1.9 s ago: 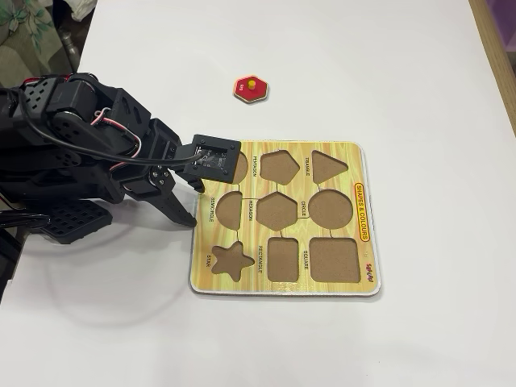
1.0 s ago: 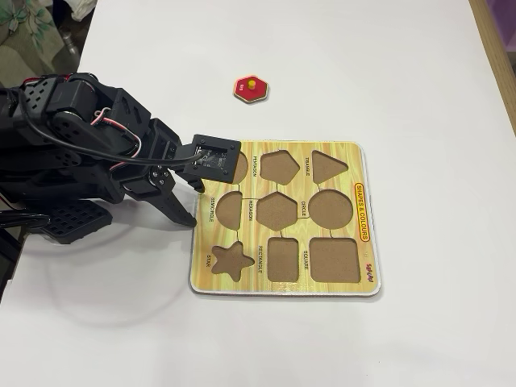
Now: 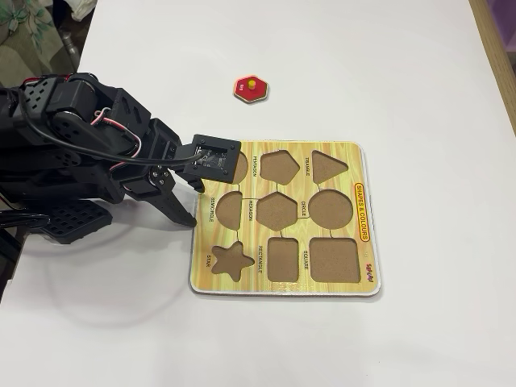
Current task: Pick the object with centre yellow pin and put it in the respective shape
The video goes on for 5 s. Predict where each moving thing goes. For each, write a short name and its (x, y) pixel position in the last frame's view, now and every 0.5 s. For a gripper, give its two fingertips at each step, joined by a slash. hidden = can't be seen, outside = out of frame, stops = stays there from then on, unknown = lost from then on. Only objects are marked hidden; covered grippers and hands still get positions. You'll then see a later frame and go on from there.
gripper: (202, 196)/(194, 225) (202, 196)/(194, 225) (202, 196)/(194, 225) (194, 182)/(185, 212) (229, 137)/(228, 167) (244, 77)/(257, 100) (248, 50)/(265, 68) (246, 72)/(262, 90) (240, 72)/(257, 87) (245, 68)/(262, 83) (247, 83)/(263, 100)

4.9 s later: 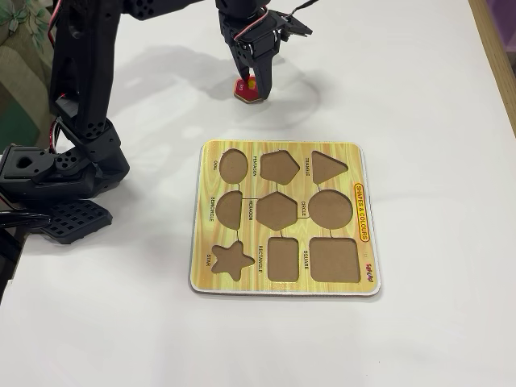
red hexagon piece with yellow pin: (252, 89) (252, 89) (253, 90) (260, 92) (289, 98) (281, 141) (275, 179) (272, 193) (275, 204) (279, 210) (282, 211)
gripper: (247, 83)/(263, 99) (248, 83)/(256, 92) (248, 82)/(251, 86) (257, 90)/(260, 93) (287, 96)/(291, 99) (280, 140)/(283, 144) (273, 177)/(277, 182) (277, 186)/(281, 190) (277, 197)/(280, 202) (277, 203)/(280, 207) (283, 206)/(286, 210)

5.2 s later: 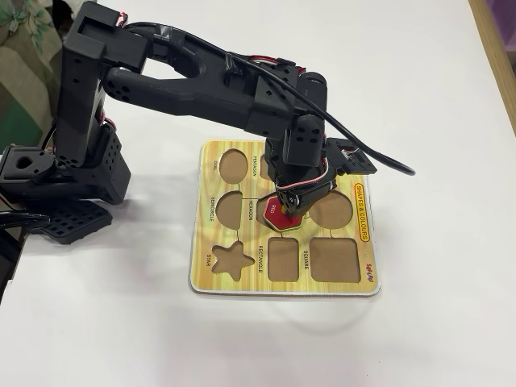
red hexagon piece with yellow pin: (283, 212) (282, 212) (272, 210) (269, 210) (269, 210) (269, 210) (271, 209) (274, 208) (276, 207) (277, 205) (278, 202)
gripper: (282, 206)/(285, 210) (277, 207)/(279, 211) (265, 205)/(267, 210) (266, 204)/(268, 209) (266, 204)/(268, 208) (266, 204)/(268, 208) (266, 203)/(268, 208) (273, 202)/(275, 207) (281, 204)/(284, 208) (280, 204)/(284, 208) (273, 194)/(277, 197)

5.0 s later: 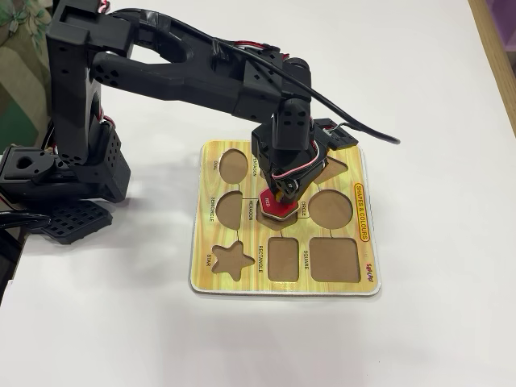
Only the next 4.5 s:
gripper: (273, 194)/(277, 197) (273, 203)/(276, 207) (273, 206)/(276, 210) (273, 206)/(276, 210) (270, 206)/(273, 211) (274, 199)/(287, 222) (267, 166)/(271, 193) (216, 169)/(211, 196) (208, 193)/(201, 218) (205, 197)/(197, 222)

